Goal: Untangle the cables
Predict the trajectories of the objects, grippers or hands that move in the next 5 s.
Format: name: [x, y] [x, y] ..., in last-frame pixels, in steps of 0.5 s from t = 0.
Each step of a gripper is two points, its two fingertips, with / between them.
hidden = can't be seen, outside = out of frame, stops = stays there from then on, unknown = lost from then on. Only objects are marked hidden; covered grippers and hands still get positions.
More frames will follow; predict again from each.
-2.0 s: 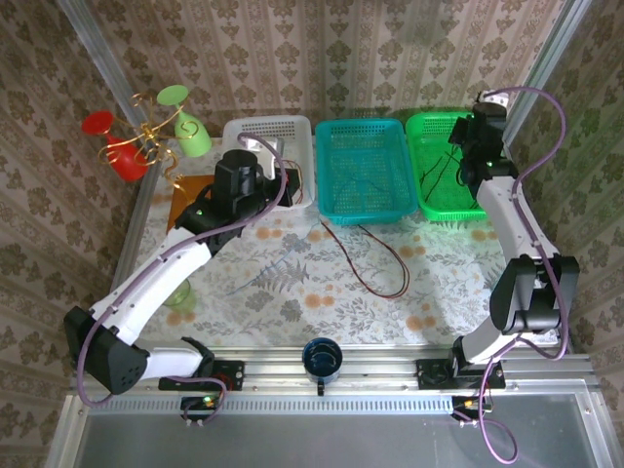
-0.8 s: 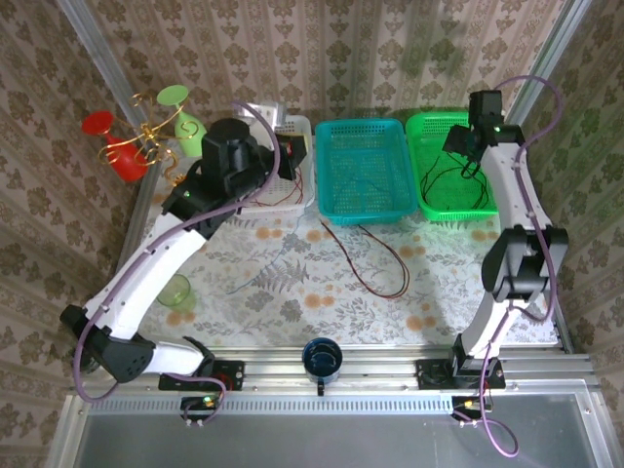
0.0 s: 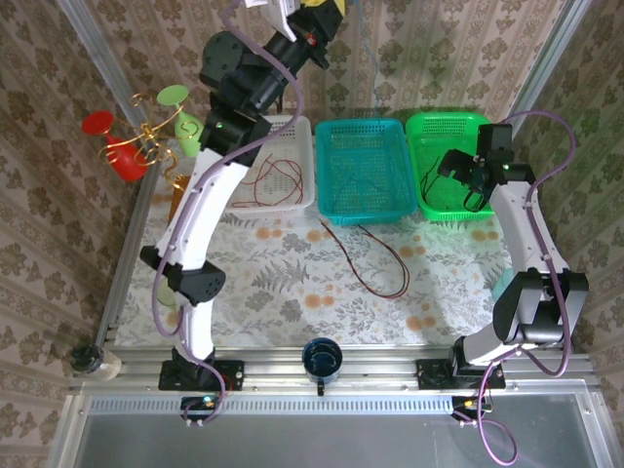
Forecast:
blue cable: [374, 74] [368, 136] [364, 185] [367, 185] stops
robot's left gripper: outside [368, 67]/[368, 68] [376, 172]/[376, 172] [367, 184]/[383, 186] [368, 142]/[390, 147] [366, 143]/[388, 149] [365, 147]/[387, 153] [362, 152]/[385, 157] [340, 182]/[361, 188] [332, 199]/[353, 204] [332, 198]/[353, 203]
robot's right gripper: [450, 167]/[485, 183] [457, 164]/[490, 182] [455, 166]/[488, 183] [453, 189]/[479, 201] [448, 203]/[463, 210] [443, 206]/[454, 211] [437, 209]/[445, 213] [431, 206]/[450, 215] [413, 261]/[431, 266] [398, 276]/[412, 278] [399, 277]/[408, 277]

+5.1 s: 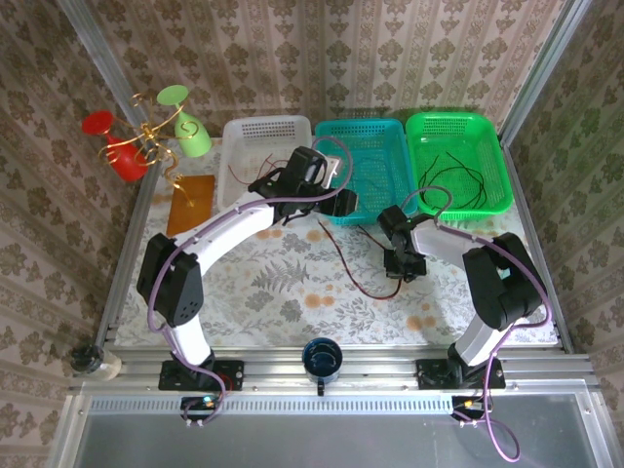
red cable: [367, 264] [370, 270] [374, 265] [378, 273] [378, 276] [378, 276] [371, 277] [382, 268] [382, 252] [378, 236] [373, 225]
black cable: [366, 263] [369, 270] [373, 264] [377, 272] [378, 275] [378, 275] [371, 277] [382, 268] [381, 249] [376, 229] [371, 213]
robot's left gripper: [332, 198]/[353, 203] [336, 210]/[358, 215] [336, 191]/[352, 187] [321, 164]/[334, 158] [318, 175]/[333, 170] [319, 179]/[335, 174] [323, 181]/[339, 177] [330, 175]/[346, 172] [342, 146]/[354, 142] [363, 132]/[373, 127] [394, 150]/[394, 150]
robot's right gripper: [400, 277]/[404, 277] [407, 282]/[407, 282] [411, 266]/[412, 266] [407, 226]/[408, 226] [410, 266]/[425, 269] [408, 277]/[420, 279] [411, 280]/[412, 280] [422, 269]/[423, 270] [420, 219]/[421, 219] [407, 198]/[408, 198] [393, 203]/[394, 203]

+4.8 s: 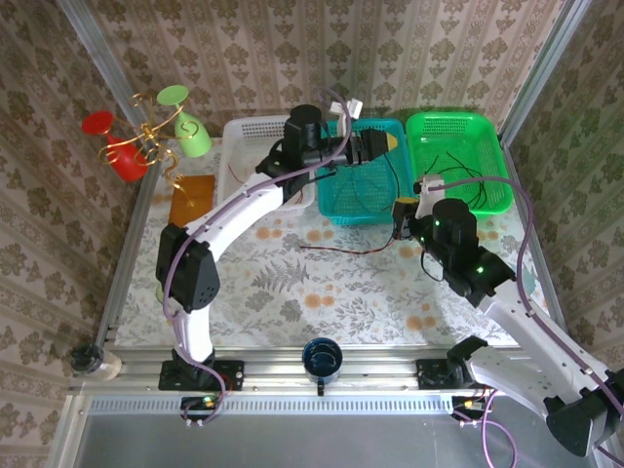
red cable: [375, 226] [371, 224] [375, 226] [373, 228] [385, 215] [417, 183] [462, 203] [487, 175] [512, 124] [407, 101] [310, 139]
black cable: [373, 216] [367, 207] [363, 199] [361, 197] [357, 176] [296, 145] [208, 175] [255, 139] [306, 133] [287, 202] [295, 208]
robot's left gripper: [386, 148]/[395, 144] [386, 141]/[386, 141] [375, 131]/[375, 131] [374, 134]/[374, 134] [337, 113]/[338, 113] [222, 99]/[222, 99] [164, 112]/[165, 111] [248, 105]/[249, 105] [280, 78]/[280, 79] [289, 131]/[289, 131] [284, 142]/[285, 142]
robot's right gripper: [397, 202]/[397, 201] [384, 203]/[409, 201] [411, 196]/[428, 216] [386, 208]/[393, 222] [393, 201]/[394, 202] [447, 171]/[448, 172] [508, 172]/[509, 173] [519, 148]/[521, 149] [545, 94]/[546, 95] [431, 66]/[432, 66] [309, 91]/[310, 91]

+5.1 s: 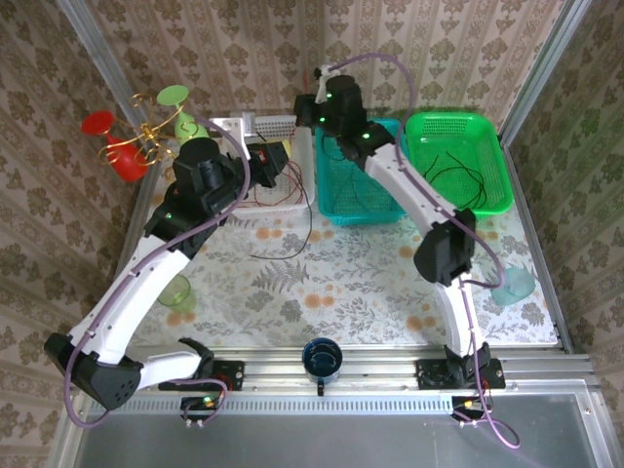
red cable: [291, 146] [289, 156] [287, 166] [283, 172] [279, 178] [275, 182] stops
black cable: [296, 210] [297, 211] [297, 211] [297, 212] [297, 212] [297, 212] [297, 205] [342, 154] [370, 130] [392, 116] [422, 99]
robot's left gripper: [287, 144]/[287, 144] [290, 147]/[290, 147] [289, 147]/[290, 147] [289, 147]/[290, 147] [289, 149]/[290, 149] [290, 149]/[290, 149] [291, 145]/[292, 145] [323, 83]/[324, 83] [392, 26]/[392, 27] [404, 26]/[405, 26] [374, 34]/[374, 34]
robot's right gripper: [299, 100]/[300, 100] [284, 160]/[293, 160] [280, 148]/[310, 147] [285, 115]/[312, 122] [265, 159]/[289, 169] [262, 173]/[288, 182] [270, 149]/[296, 160] [357, 128]/[384, 143] [450, 146]/[477, 168] [406, 145]/[436, 141] [421, 114]/[422, 113]

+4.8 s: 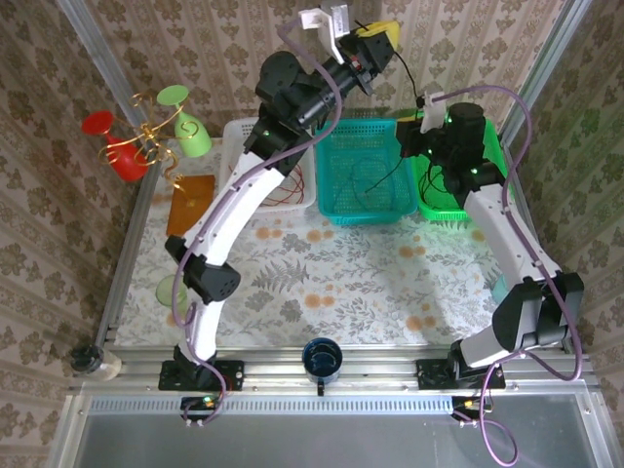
black cable: [406, 107] [445, 87] [469, 102] [464, 137] [460, 163] [462, 168] [460, 173] stops
robot's left gripper: [395, 26]/[395, 27] [358, 77]/[362, 76] [347, 140]/[371, 135] [327, 142]/[354, 140] [318, 151]/[345, 150] [317, 153]/[345, 152] [317, 157]/[345, 156] [319, 159]/[347, 158] [310, 162]/[337, 161] [267, 165]/[295, 162] [204, 203]/[239, 204]
robot's right gripper: [399, 122]/[400, 122] [466, 86]/[468, 86] [491, 94]/[493, 95] [482, 145]/[484, 146] [500, 186]/[501, 187] [498, 183]/[499, 184] [504, 195]/[505, 196] [466, 187]/[467, 187] [457, 173]/[488, 181] [459, 167]/[496, 176] [425, 221]/[461, 225]

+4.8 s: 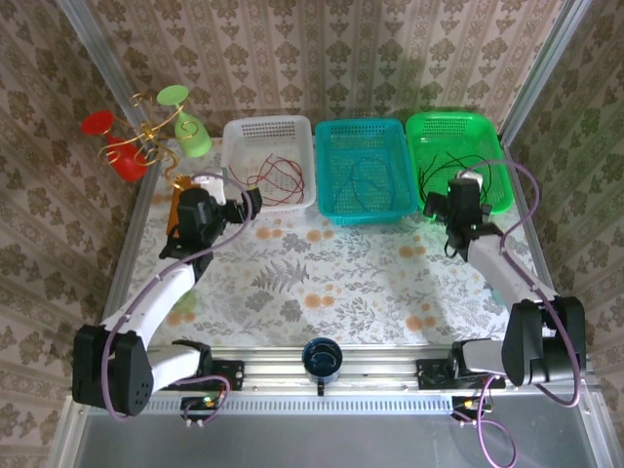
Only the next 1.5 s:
robot's left gripper: [221, 189]/[254, 189] [196, 212]/[231, 215] [192, 230]/[225, 230] [184, 219]/[218, 218]
robot's right gripper: [437, 200]/[473, 208] [420, 217]/[455, 219] stops

